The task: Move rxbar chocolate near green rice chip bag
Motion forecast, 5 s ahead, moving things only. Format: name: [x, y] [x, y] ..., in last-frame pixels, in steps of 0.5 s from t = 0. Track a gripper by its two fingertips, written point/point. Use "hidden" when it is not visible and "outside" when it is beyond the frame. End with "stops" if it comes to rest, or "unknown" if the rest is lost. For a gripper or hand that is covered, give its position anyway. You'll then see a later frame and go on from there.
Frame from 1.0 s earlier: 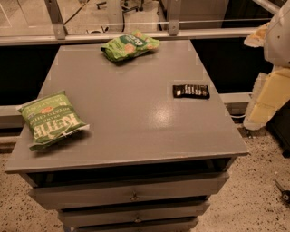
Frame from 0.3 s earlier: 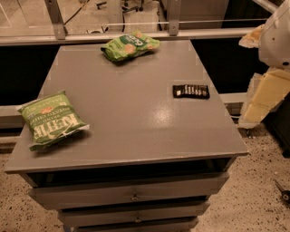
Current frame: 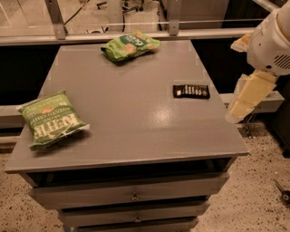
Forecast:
black rxbar chocolate bar: [191, 92] [191, 92] [191, 92] [191, 92] [191, 92] [192, 87] [193, 83] [191, 77] [188, 71] [169, 59] [157, 56]
robot gripper with yellow fingers: [230, 119]/[232, 47] [207, 108]/[218, 51] [196, 103]/[212, 57] [193, 99]/[205, 69] [191, 96]/[198, 81] [192, 89]/[195, 80] [193, 82]/[193, 79] [191, 76]/[190, 73] [188, 69]/[187, 66] [168, 58]/[168, 55] [156, 55]/[156, 52]

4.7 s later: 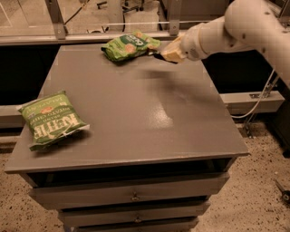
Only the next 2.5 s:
black rxbar chocolate bar: [163, 57] [154, 56] [148, 56] [145, 57] stops
robot gripper with yellow fingers: [162, 55]/[162, 52] [153, 54]/[153, 51] [147, 55]/[148, 52] [143, 60]/[146, 49] [146, 68]/[159, 39] [152, 72]/[171, 33]

